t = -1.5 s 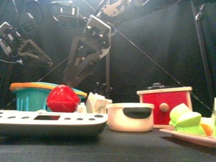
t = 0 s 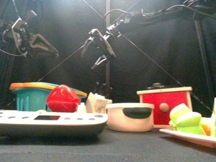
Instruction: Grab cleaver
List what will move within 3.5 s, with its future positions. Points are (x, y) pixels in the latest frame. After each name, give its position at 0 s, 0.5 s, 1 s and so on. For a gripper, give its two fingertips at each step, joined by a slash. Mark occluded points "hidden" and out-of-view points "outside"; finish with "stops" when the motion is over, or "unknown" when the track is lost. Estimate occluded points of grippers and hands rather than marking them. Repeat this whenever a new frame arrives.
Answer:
left gripper: (58, 54)/(57, 57) (58, 56)/(56, 59) (57, 57)/(55, 60) (57, 58)/(55, 61) (57, 59)/(55, 62) stops
right gripper: (82, 57)/(92, 68) (82, 66)/(93, 75) (83, 76)/(94, 81) (84, 78)/(96, 84) (86, 81)/(98, 86) (88, 83)/(99, 88) (92, 86)/(99, 88) (94, 87)/(98, 88)

